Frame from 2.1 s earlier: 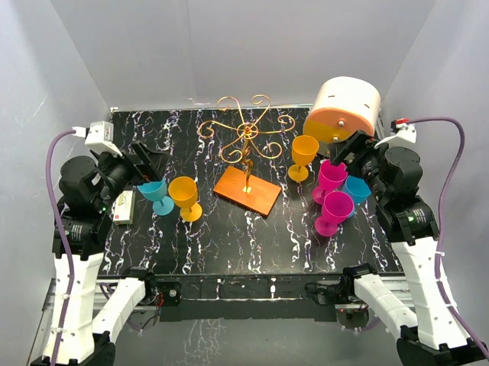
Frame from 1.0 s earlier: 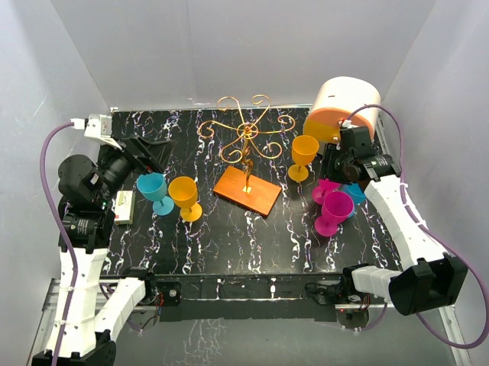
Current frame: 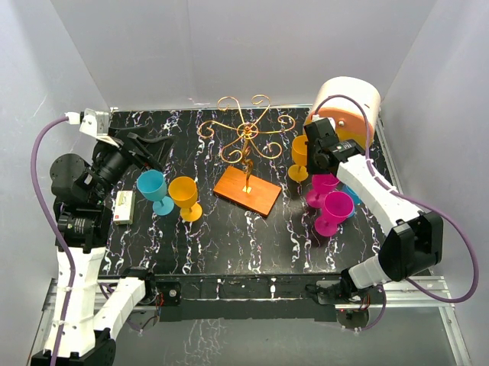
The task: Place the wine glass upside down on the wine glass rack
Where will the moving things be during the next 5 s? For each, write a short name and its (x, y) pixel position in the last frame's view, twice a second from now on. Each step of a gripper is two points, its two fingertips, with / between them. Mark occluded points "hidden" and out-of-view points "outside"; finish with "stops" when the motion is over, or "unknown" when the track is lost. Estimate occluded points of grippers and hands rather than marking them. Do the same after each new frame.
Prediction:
magenta wine glass: (323, 185) (325, 177) (333, 160) (354, 133) (328, 129) (317, 110) (306, 106) (311, 108) (307, 108) (307, 109) (307, 128)
robot's left gripper: (149, 127)/(174, 134) (143, 123)/(170, 128) (139, 122)/(166, 127) (143, 117)/(163, 112) (164, 121)/(169, 111) (223, 116)/(224, 105) (275, 119)/(280, 111) (291, 101)/(296, 94) (288, 88)/(289, 85) (288, 84)/(289, 84) (298, 103)/(299, 103)
robot's right gripper: (314, 170)/(317, 170) (318, 166)/(319, 166) (332, 147)/(334, 147) (360, 132)/(361, 133) (343, 131)/(343, 132) (337, 111)/(337, 111) (327, 109)/(328, 109) (331, 115)/(331, 115) (326, 125)/(326, 125) (323, 134)/(325, 133) (335, 137)/(347, 143)

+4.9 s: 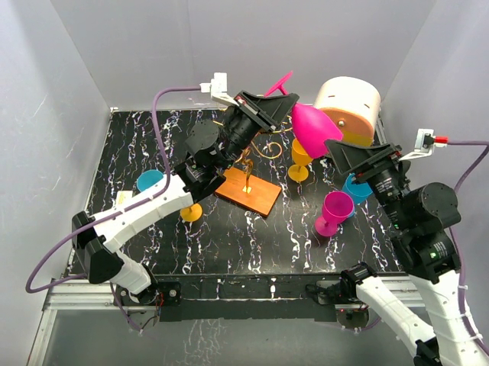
magenta wine glass: (309, 122) (299, 145) (289, 166) (290, 171) (293, 171) (299, 171) (309, 170) (306, 167) (290, 154) (275, 158) (269, 161)
robot's left gripper: (296, 96)/(297, 96) (293, 123)/(294, 123) (296, 148)/(297, 149) (300, 157)/(300, 158) (299, 161)/(299, 162) (303, 164)/(303, 166) (295, 162)/(302, 183) (269, 151)/(284, 160) (228, 147)/(248, 161) (221, 144)/(242, 159) (218, 144)/(240, 159)
robot's right gripper: (327, 138)/(338, 141) (329, 127)/(343, 136) (312, 135)/(318, 143) (322, 136)/(322, 146) (297, 137)/(300, 143) (302, 144)/(303, 145) (317, 140)/(317, 142) (312, 138)/(313, 139) (296, 125)/(296, 127) (276, 129)/(277, 130) (271, 131)/(271, 132)

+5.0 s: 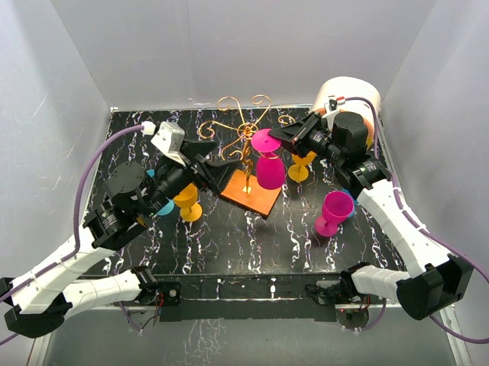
magenta wine glass: (269, 161) (269, 162) (272, 167) (280, 162) (278, 159) (274, 164) stops
robot's left gripper: (218, 144)/(240, 159) (216, 143)/(238, 158) (216, 143)/(239, 157) (215, 140)/(238, 154) (217, 140)/(240, 154) (216, 140)/(240, 154) (214, 140)/(238, 154) (211, 143)/(235, 157) (208, 147)/(232, 159) stops
robot's right gripper: (270, 132)/(271, 133) (268, 134)/(269, 135) (272, 138)/(272, 139) (279, 133)/(279, 134) (276, 130)/(277, 131) (275, 128)/(279, 134) (285, 123)/(297, 133) (330, 155)/(343, 163) (323, 196)/(334, 203) (323, 197)/(330, 201) (327, 199)/(329, 199)

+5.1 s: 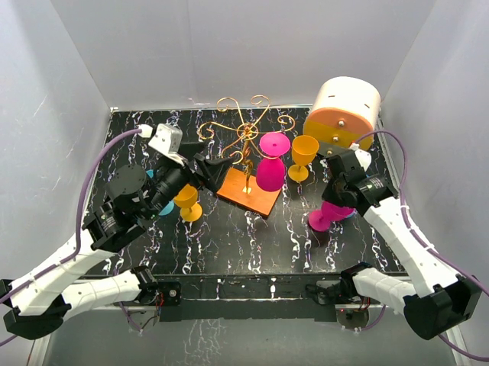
magenta wine glass: (332, 210) (342, 168) (356, 130) (346, 114) (334, 119) (326, 119) (329, 117) (324, 119) (321, 118) (316, 118) (297, 134)
robot's left gripper: (208, 144)/(232, 157) (223, 135)/(246, 150) (263, 137)/(277, 154) (294, 131)/(303, 133) (302, 115)/(308, 109) (302, 107)/(305, 104) (295, 109)/(298, 106) (290, 99)/(293, 96) (302, 82)/(303, 81) (302, 81)/(303, 81) (295, 99)/(296, 99)
robot's right gripper: (327, 197)/(329, 197) (345, 160)/(347, 161) (369, 127)/(370, 128) (364, 122)/(364, 122) (352, 130)/(353, 130) (347, 133)/(347, 133) (354, 126)/(354, 126) (346, 130)/(346, 130) (339, 136)/(338, 136) (337, 137)/(336, 136) (352, 138)/(364, 137)

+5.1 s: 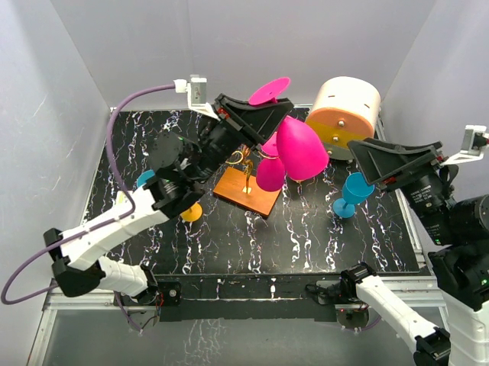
magenta wine glass: (295, 136) (257, 173) (244, 187) (245, 186) (247, 185) (248, 185) (248, 185) (247, 185) (241, 180) (240, 169) (243, 165)
robot's left gripper: (292, 102)/(292, 103) (268, 161)/(269, 162) (257, 180)/(258, 181) (262, 176)/(263, 177) (252, 173)/(258, 184) (226, 176)/(242, 188) (229, 172)/(243, 171) (241, 171)/(243, 171) (243, 166)/(244, 166) (241, 155)/(241, 155) (241, 146)/(241, 146)
robot's right gripper: (349, 138)/(363, 137) (290, 156)/(296, 149) (278, 157)/(278, 154) (258, 166)/(258, 166) (254, 166)/(254, 166) (251, 169)/(252, 169) (251, 170)/(251, 170) (250, 171)/(251, 171) (253, 168)/(256, 173) (267, 159)/(273, 166) (274, 155)/(283, 162)

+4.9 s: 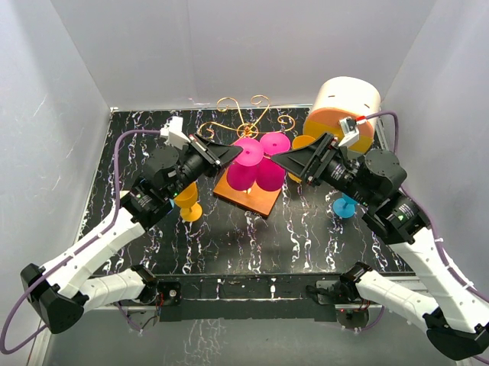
magenta wine glass: (244, 165) (242, 162) (232, 157) (226, 159) (222, 162) (227, 163) (232, 164) (229, 165) (230, 169) (234, 172) (237, 177)
robot's left gripper: (241, 148)/(241, 148) (238, 142)/(238, 142) (229, 139)/(229, 139) (220, 140)/(220, 140) (219, 145)/(219, 145) (233, 150)/(233, 150) (234, 148)/(234, 148) (234, 145)/(234, 145) (232, 146)/(233, 145) (235, 143)/(237, 143) (231, 138)/(236, 136)
robot's right gripper: (273, 156)/(281, 163) (277, 154)/(285, 160) (277, 154)/(286, 159) (278, 153)/(286, 159) (277, 153)/(285, 159) (274, 151)/(282, 158) (275, 151)/(283, 157) (276, 150)/(284, 157) (279, 149)/(287, 156) (281, 149)/(289, 156) (288, 151)/(301, 158)

